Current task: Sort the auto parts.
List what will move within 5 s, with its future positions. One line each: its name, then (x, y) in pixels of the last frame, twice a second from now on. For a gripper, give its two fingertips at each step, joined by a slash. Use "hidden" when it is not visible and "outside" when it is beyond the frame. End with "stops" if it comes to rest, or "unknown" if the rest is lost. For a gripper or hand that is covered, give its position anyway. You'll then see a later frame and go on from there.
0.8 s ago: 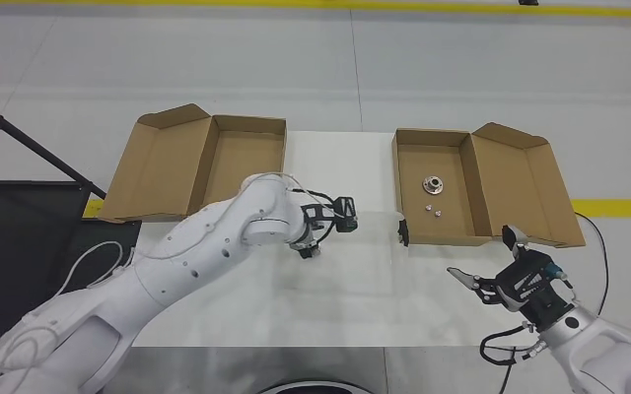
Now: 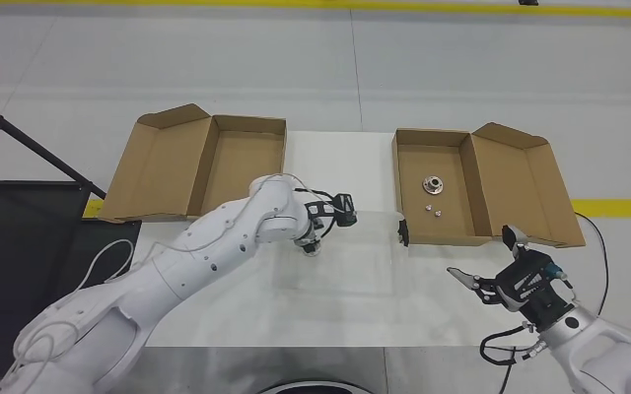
silver metal ring: (313, 249) (313, 249) (313, 249) (313, 249) (316, 247) (324, 239) (332, 229) (319, 208) (318, 195) (313, 151) (291, 145)
left gripper: (313, 253)/(312, 237) (313, 253)/(312, 238) (314, 252)/(312, 238) (315, 252)/(312, 240) (319, 249)/(314, 239) (324, 241)/(320, 229) (330, 232)/(326, 219) (318, 205)/(311, 195) (316, 191)/(309, 182) (309, 147)/(303, 139) (289, 143)/(282, 135)

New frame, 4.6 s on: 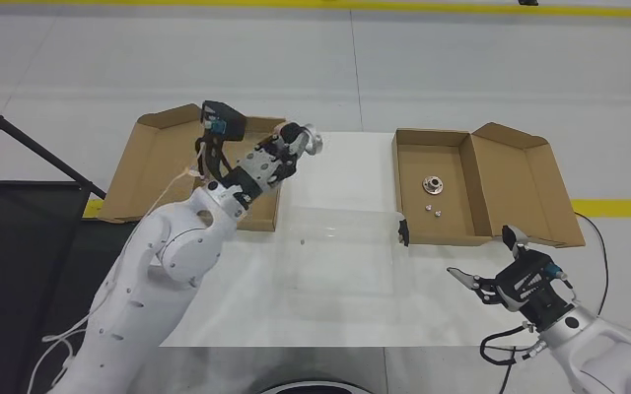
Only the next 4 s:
silver metal ring: (312, 140) (286, 146) (261, 152) (236, 159) (236, 171) (237, 178) hidden hidden hidden
left gripper: (308, 137)/(301, 129) (284, 145)/(277, 137) (261, 153)/(253, 145) (238, 161)/(229, 153) (239, 172)/(230, 166) (244, 175)/(228, 171) (251, 166)/(221, 162) (259, 156)/(214, 154) (263, 151)/(210, 149)
right gripper: (448, 269)/(507, 226) (448, 269)/(507, 226) (448, 269)/(507, 226) (448, 269)/(507, 226) (448, 269)/(507, 226) (451, 264)/(512, 223) (461, 251)/(524, 216) (470, 239)/(536, 210) (476, 231)/(543, 206)

